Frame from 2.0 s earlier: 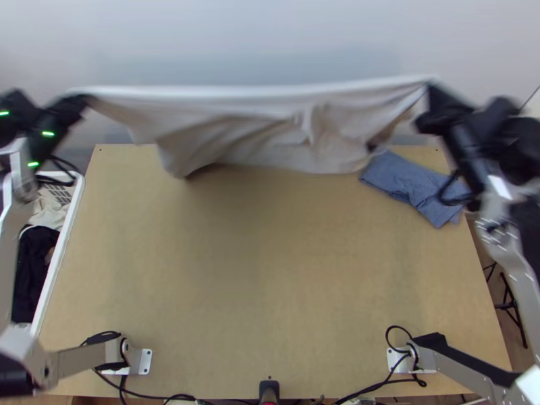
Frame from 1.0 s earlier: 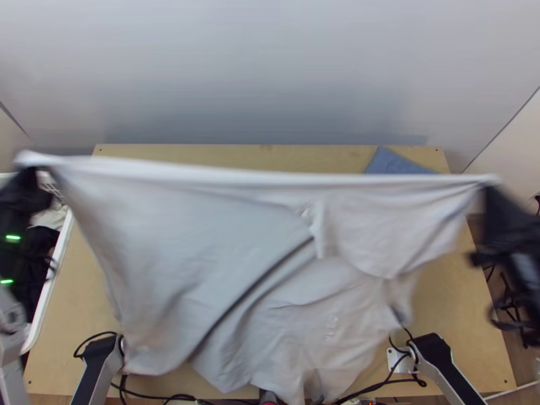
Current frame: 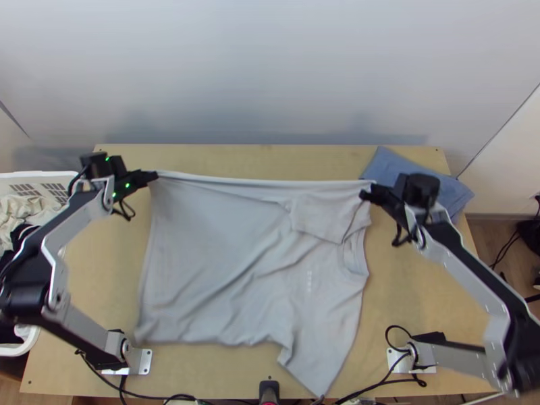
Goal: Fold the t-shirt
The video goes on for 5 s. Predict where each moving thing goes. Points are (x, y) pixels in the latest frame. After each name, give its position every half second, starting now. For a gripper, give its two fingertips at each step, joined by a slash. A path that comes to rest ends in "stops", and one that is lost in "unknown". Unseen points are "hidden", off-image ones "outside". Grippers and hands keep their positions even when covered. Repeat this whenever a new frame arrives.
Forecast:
light grey t-shirt: (257, 263) (253, 247) (252, 257) (252, 262) stops
robot's left gripper: (147, 173)/(147, 173) (153, 167)/(153, 167) (149, 192)/(149, 192) (149, 212)/(149, 212) (139, 220)/(152, 219) (127, 232)/(150, 231) (129, 233)/(152, 232) (127, 235)/(150, 235) (122, 248)/(145, 252) (115, 298)/(132, 312) (120, 308)/(131, 319)
robot's right gripper: (372, 183)/(373, 183) (363, 170)/(363, 170) (362, 198)/(363, 198) (360, 223)/(360, 224) (353, 235)/(367, 240) (357, 273)/(384, 286) (348, 321)/(369, 324) (340, 323)/(353, 322) (343, 322)/(344, 322) stops

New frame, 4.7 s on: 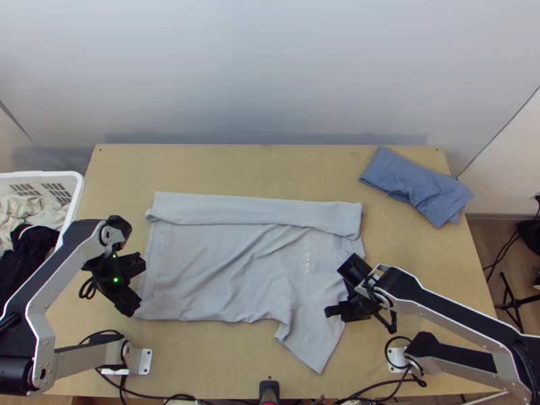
light grey t-shirt: (252, 263) (252, 263) (253, 263) (254, 263) (254, 260) (254, 251) (253, 240) (252, 228) (253, 223) stops
robot's left gripper: (117, 305)/(131, 318) (122, 310)/(133, 320) (135, 313)/(135, 314) (130, 306)/(130, 306) (127, 292)/(127, 292) (126, 275)/(126, 275) (136, 242)/(136, 242) (138, 210)/(138, 210) (147, 193)/(147, 193) (152, 192)/(152, 192) (158, 192)/(158, 192)
robot's right gripper: (342, 320)/(342, 320) (341, 318)/(341, 318) (341, 317)/(341, 317) (351, 314)/(351, 314) (350, 300)/(350, 300) (352, 283)/(352, 283) (354, 252)/(354, 252) (354, 220)/(354, 220) (352, 202)/(352, 202) (354, 198)/(354, 198) (352, 196)/(352, 196)

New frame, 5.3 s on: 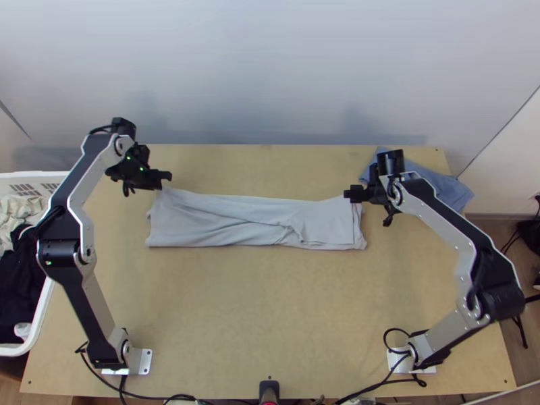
light grey t-shirt: (255, 220) (255, 220) (255, 220) (255, 220) (257, 220) (208, 215) (230, 208) (256, 213) (265, 218) stops
robot's left gripper: (152, 189)/(160, 189) (130, 191)/(152, 188) (145, 211)/(162, 207) (153, 217)/(170, 216) (179, 218)/(180, 218) (126, 205)/(127, 205) (193, 191)/(195, 191) (263, 208)/(265, 209) (297, 199)/(319, 204) (273, 171)/(297, 174) (232, 153)/(257, 154)
robot's right gripper: (351, 194)/(370, 193) (371, 191)/(403, 192) (374, 174)/(395, 188) (386, 159)/(397, 180) (389, 161)/(398, 183) (389, 171)/(399, 192) (384, 180)/(395, 200) (381, 191)/(391, 210) (366, 204)/(376, 222) (324, 215)/(340, 228) (300, 213)/(318, 222)

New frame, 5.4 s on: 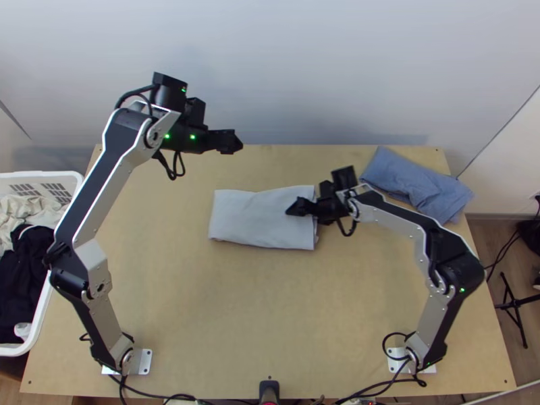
light grey t-shirt: (265, 218) (278, 203) (309, 181) (381, 145) (399, 147) (402, 165) (406, 179) stops
robot's left gripper: (217, 148)/(243, 148) (204, 144)/(231, 143) (194, 143)/(220, 141) (191, 147)/(217, 145) (190, 145)/(216, 143) (190, 144)/(216, 142) (192, 140)/(218, 138) (171, 121)/(200, 118) (64, 97)/(111, 97) (30, 210)/(81, 204) (79, 241)/(117, 235)
robot's right gripper: (282, 214)/(301, 220) (276, 218)/(280, 219) (313, 170)/(315, 171) (391, 124)/(392, 126) (409, 130)/(409, 132) (420, 155)/(420, 157) (453, 170)/(463, 189) (490, 137)/(528, 146) (503, 140)/outside (449, 225)/(494, 224) (391, 241)/(423, 238)

